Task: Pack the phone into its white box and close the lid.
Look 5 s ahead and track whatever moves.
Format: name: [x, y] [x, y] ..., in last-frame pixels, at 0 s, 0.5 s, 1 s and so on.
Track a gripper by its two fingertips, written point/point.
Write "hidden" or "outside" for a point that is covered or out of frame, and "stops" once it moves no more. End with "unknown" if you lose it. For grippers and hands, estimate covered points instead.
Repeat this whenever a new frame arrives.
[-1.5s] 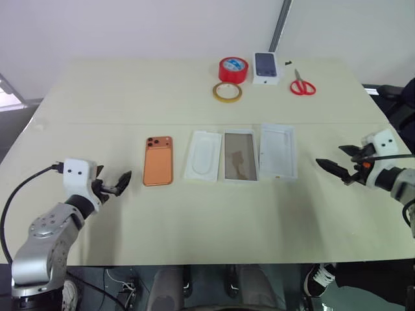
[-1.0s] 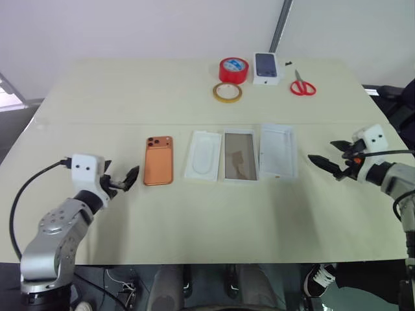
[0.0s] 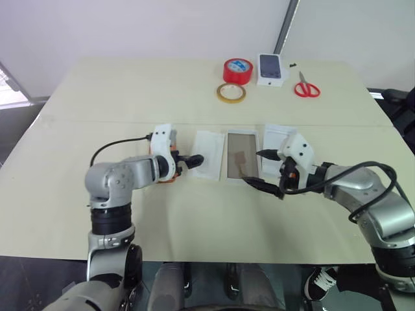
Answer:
white insert tray: [207, 155] [200, 149] [194, 142] [190, 138] [203, 149] [217, 160] [228, 169] [225, 169] stops
white box base with brown interior: [241, 156] [236, 163] [232, 170] [228, 175] [228, 173] [228, 172] [228, 170] [224, 170] stops
left gripper: [204, 158]/[193, 161] [195, 153]/[187, 157] [186, 149]/[182, 153] [180, 146]/[178, 151] [195, 152]/[192, 156] [211, 157]/[205, 161] [217, 153]/[210, 157] [169, 170]/[147, 155] [163, 170]/[141, 157] [157, 169]/[135, 158] [154, 163]/[144, 167]
right gripper: [242, 178]/[256, 153] [238, 188]/[248, 170] [235, 198]/[240, 188] [230, 205]/[231, 201] [233, 190]/[237, 180] [236, 176]/[242, 160] [239, 156]/[244, 144] [219, 154]/[221, 151] [215, 154]/[217, 151] [210, 154]/[212, 150] [169, 168]/[171, 165]

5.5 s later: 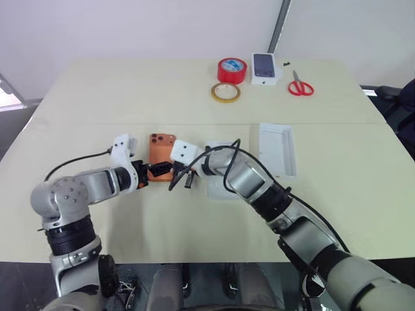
orange phone: [161, 157] [161, 156] [160, 157] [164, 154] [182, 135] [220, 166] [229, 167] [228, 168] [228, 168] [228, 168] [241, 174]
white box base with brown interior: [224, 170] [224, 170] [224, 170] [224, 170] [228, 170] [228, 170] [228, 170] [228, 170] [228, 170] [228, 170] [241, 175]
left gripper: [172, 165]/[159, 168] [174, 159]/[160, 164] [163, 155]/[156, 160] [157, 155]/[155, 158] [173, 137]/[171, 140] [214, 165]/[212, 168] [222, 166]/[220, 169] [234, 159]/[217, 166] [216, 163]/[205, 168] [198, 167]/[193, 169] [214, 175]/[211, 177]
right gripper: [171, 170]/[172, 167] [171, 171]/[172, 168] [171, 172]/[172, 168] [174, 170]/[176, 167] [207, 150]/[208, 148] [257, 156]/[258, 154] [259, 159]/[261, 157] [259, 165]/[261, 163] [254, 166]/[255, 164] [249, 167]/[250, 164] [258, 174]/[259, 171]

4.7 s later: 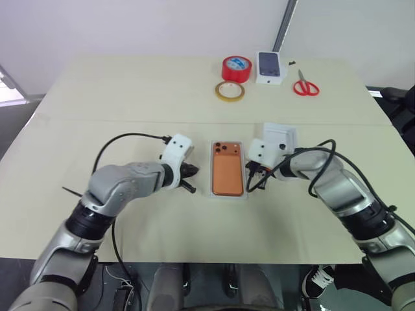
orange phone: [228, 168] [249, 178] [270, 187] [274, 189] [272, 189] stops
white box base with brown interior: [228, 170] [249, 179] [271, 187] [274, 190] [272, 189] stops
white box lid with orange phone picture: [278, 152] [289, 153] [300, 155] [300, 154] [297, 153] [295, 153] [295, 152] [280, 127] [253, 140] [246, 173] [260, 180]
left gripper: [199, 169]/[196, 171] [224, 178]/[221, 180] [249, 187]/[247, 189] [247, 183]/[245, 185] [232, 172]/[231, 174] [225, 173]/[224, 175] [227, 179]/[226, 181] [212, 167]/[210, 169] [212, 163]/[210, 165] [235, 169]/[233, 171] [241, 169]/[239, 171]
right gripper: [246, 167]/[247, 165] [266, 178]/[267, 175] [285, 189]/[287, 186] [295, 189]/[297, 184] [298, 177]/[303, 170] [286, 163]/[294, 157] [281, 164]/[285, 162] [269, 134]/[272, 136] [245, 141]/[249, 143] [248, 159]/[251, 161] [282, 160]/[284, 159]

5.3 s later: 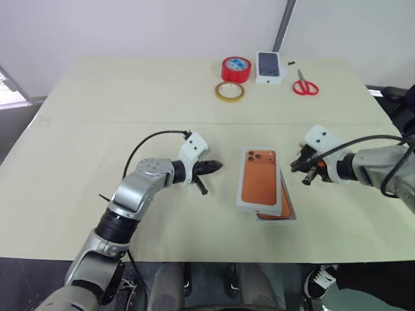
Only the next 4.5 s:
white box lid with orange phone picture: [260, 180] [267, 181] [276, 186] [278, 188] [275, 188] [274, 187] [275, 188] stops
left gripper: [223, 164]/[221, 166] [243, 183]/[242, 185] [256, 189]/[255, 191] [258, 194]/[257, 196] [252, 186]/[251, 188] [249, 181]/[248, 183] [251, 182]/[249, 183] [252, 183]/[251, 184] [253, 167]/[252, 169] [257, 175]/[255, 177]
right gripper: [291, 170]/[291, 165] [285, 176]/[287, 173] [293, 181]/[294, 179] [290, 187]/[292, 185] [297, 174]/[298, 171] [289, 176]/[289, 174] [291, 179]/[291, 177] [292, 184]/[292, 181] [295, 189]/[296, 187] [287, 200]/[289, 198]

